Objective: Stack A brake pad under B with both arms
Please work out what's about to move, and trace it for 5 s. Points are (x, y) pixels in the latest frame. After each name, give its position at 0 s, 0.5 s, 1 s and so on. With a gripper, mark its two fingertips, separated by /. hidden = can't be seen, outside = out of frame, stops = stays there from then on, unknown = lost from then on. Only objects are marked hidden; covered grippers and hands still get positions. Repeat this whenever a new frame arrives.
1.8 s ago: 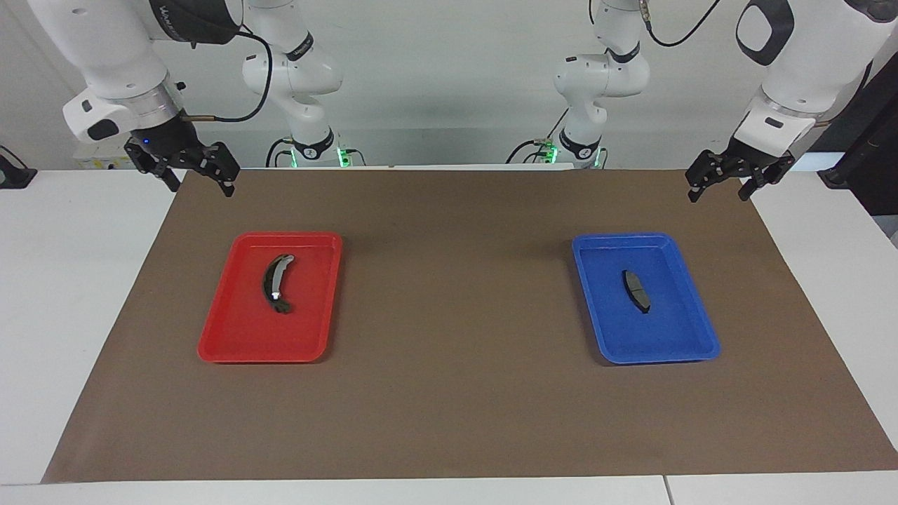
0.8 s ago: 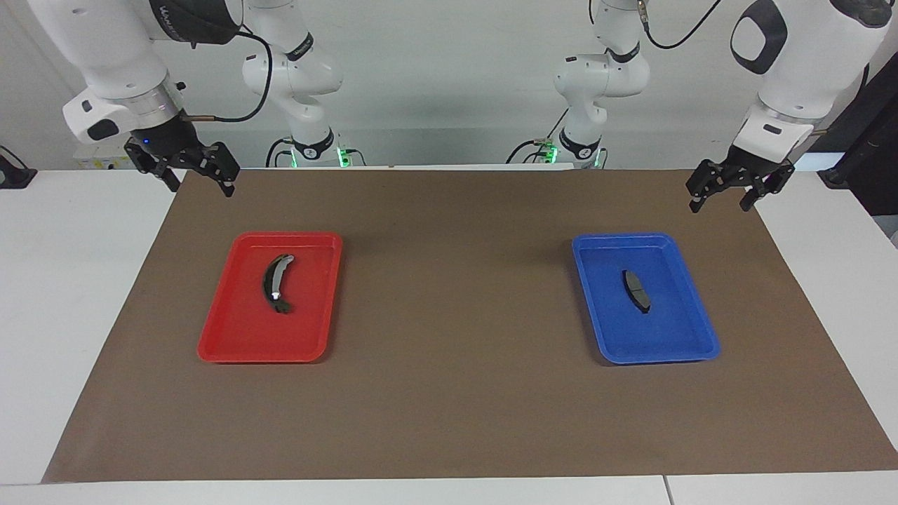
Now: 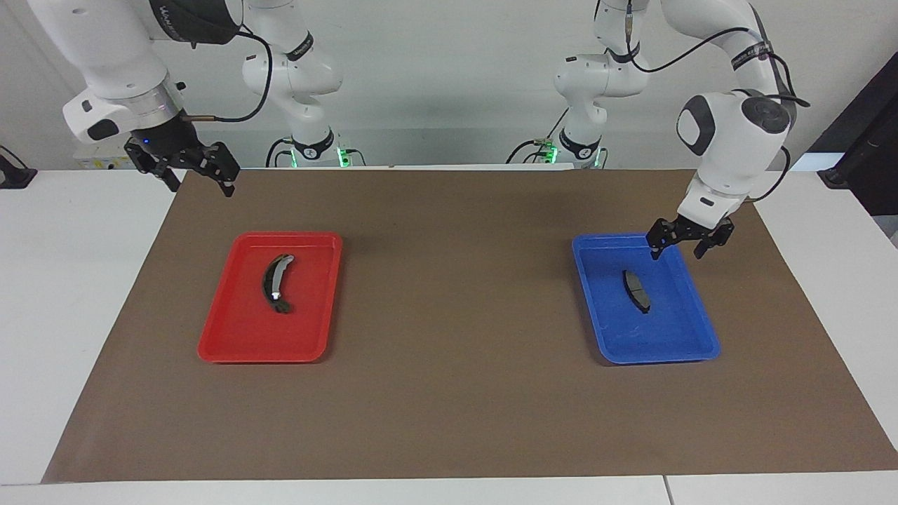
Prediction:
small dark brake pad: (637, 290) (637, 290) (637, 290) (637, 290) (634, 284) (580, 289) (510, 302) (492, 304) stops
robot's left gripper: (660, 255)/(700, 253) (642, 285)/(679, 283) (624, 288)/(660, 287) (622, 289)/(647, 287) (631, 281)/(646, 279) (564, 282)/(580, 280) (502, 303)/(517, 301) (480, 302)/(504, 301) (510, 291)/(548, 286) (597, 266)/(635, 261) (681, 224)/(721, 217)
robot's right gripper: (176, 187)/(227, 192) (176, 187)/(227, 192) (176, 187)/(227, 192) (176, 187)/(227, 192) (176, 187)/(227, 192) (166, 197)/(215, 204) (216, 247)/(260, 247) (251, 280)/(290, 277) (256, 290)/(293, 285) (266, 289)/(288, 286) (271, 284)/(288, 281)

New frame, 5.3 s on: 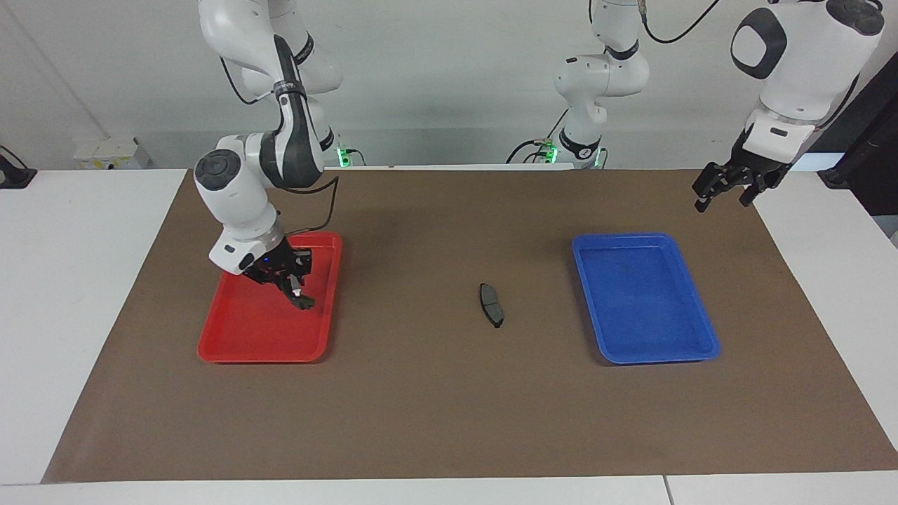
long curved brake pad: (292, 282) (373, 296) (446, 307) (483, 301) (489, 304) stops
robot's left gripper: (706, 206)/(748, 200) (722, 188)/(768, 182) stops
robot's right gripper: (284, 288)/(302, 284) (361, 302)/(379, 296) (434, 314)/(452, 310) (467, 302)/(484, 298) (475, 310)/(492, 305) (478, 311)/(494, 306) (478, 311)/(495, 306) (475, 312)/(495, 306) (464, 310)/(501, 301) (358, 313)/(403, 313) (231, 271)/(278, 279)

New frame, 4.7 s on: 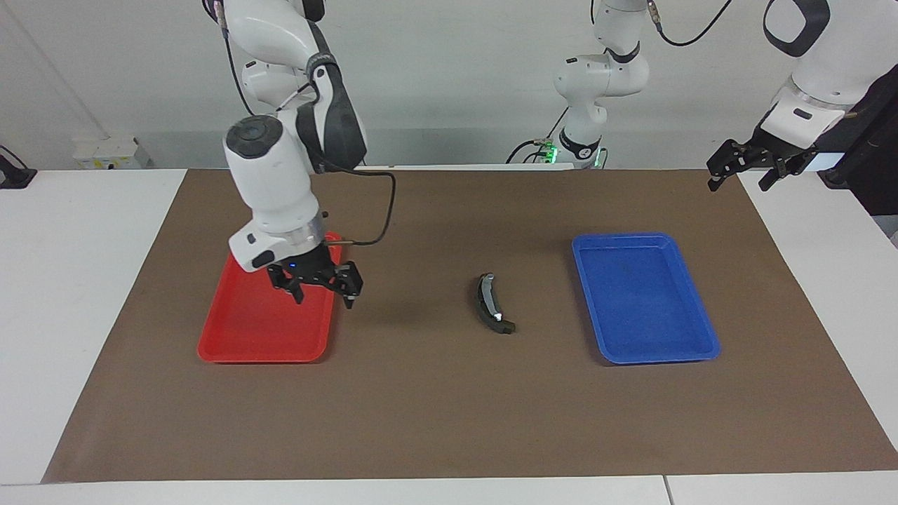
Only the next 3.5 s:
robot's right gripper: (302, 301)/(348, 305) (208, 243)/(255, 252) (171, 191)/(218, 199) (176, 189)/(223, 196) (173, 187)/(221, 194) (172, 187)/(224, 190) stops

